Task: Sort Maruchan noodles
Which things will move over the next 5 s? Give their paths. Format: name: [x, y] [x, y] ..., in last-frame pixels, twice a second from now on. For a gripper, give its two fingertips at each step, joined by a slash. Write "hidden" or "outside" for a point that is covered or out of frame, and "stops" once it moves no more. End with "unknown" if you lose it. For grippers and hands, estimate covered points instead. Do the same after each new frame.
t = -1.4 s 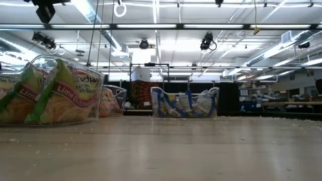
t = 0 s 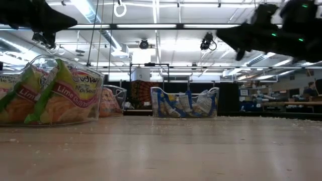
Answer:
robot's left gripper: [78, 23]/[78, 22] [84, 43]/[84, 42] [72, 28]/[71, 28] [56, 23]/[54, 23] [59, 14]/[58, 13] [60, 13]/[59, 12] [67, 25]/[65, 24] [67, 25]/[65, 24] [68, 35]/[67, 35] stops
robot's right gripper: [210, 31]/[210, 33] [218, 45]/[218, 47] [216, 57]/[216, 58] [222, 39]/[221, 41] [232, 31]/[231, 33] [246, 55]/[246, 57] [248, 51]/[247, 53] stops

